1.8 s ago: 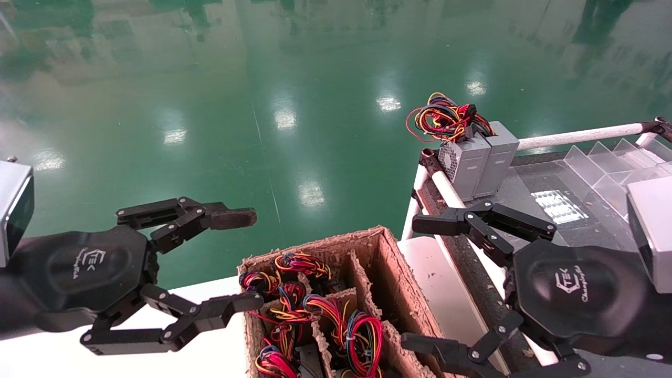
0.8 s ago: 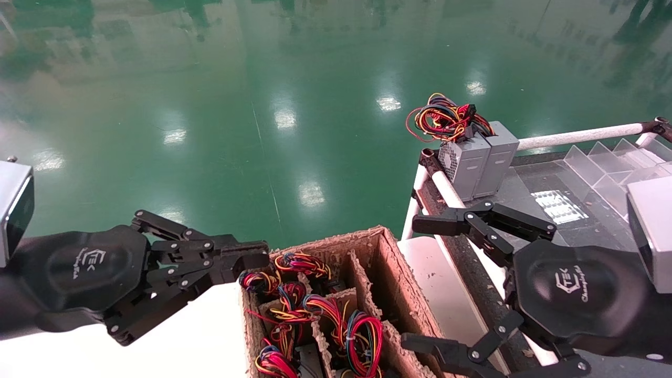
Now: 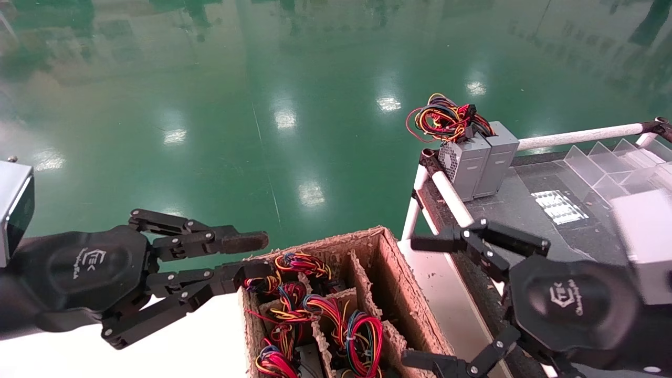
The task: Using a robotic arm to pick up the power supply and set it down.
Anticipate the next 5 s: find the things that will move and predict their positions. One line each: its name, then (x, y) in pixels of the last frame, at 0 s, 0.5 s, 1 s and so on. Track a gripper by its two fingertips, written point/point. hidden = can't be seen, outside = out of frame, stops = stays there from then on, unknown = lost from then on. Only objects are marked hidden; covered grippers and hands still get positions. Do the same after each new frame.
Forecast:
gray power supply with colored cables: hidden hidden hidden hidden hidden hidden hidden (514, 189) (525, 181) (543, 167) (548, 157)
robot's left gripper: (269, 257)/(268, 242) (267, 277)/(263, 226) (258, 300)/(252, 210) (252, 310)/(246, 205) stops
robot's right gripper: (425, 355)/(427, 269) outside/(397, 374) outside outside outside outside (413, 332)/(413, 323) (528, 145)/(530, 139) (610, 75)/(614, 71) (598, 79)/(602, 76) (582, 78)/(586, 75)

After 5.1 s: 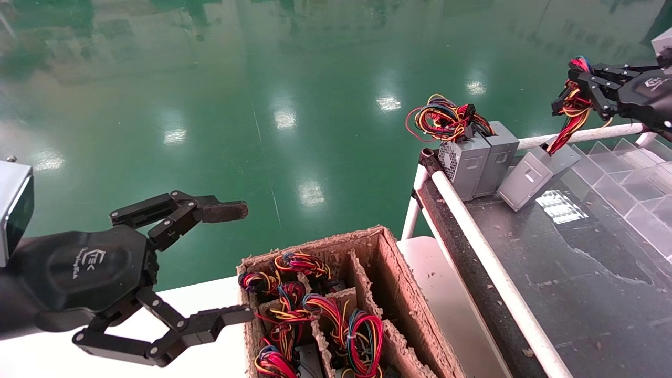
gray power supply with colored cables: (548, 155) (546, 151) (536, 146) (525, 142) (518, 140) (517, 144) stops
robot's right gripper: (581, 76)/(585, 73) (563, 76)/(567, 74) (538, 76)/(542, 74) (515, 67)/(518, 65) (509, 70)/(513, 67) (511, 72)/(523, 64) (513, 58)/(542, 42) (509, 50)/(549, 29) (487, 63)/(526, 37) (461, 106)/(493, 71) (434, 210)/(452, 152)

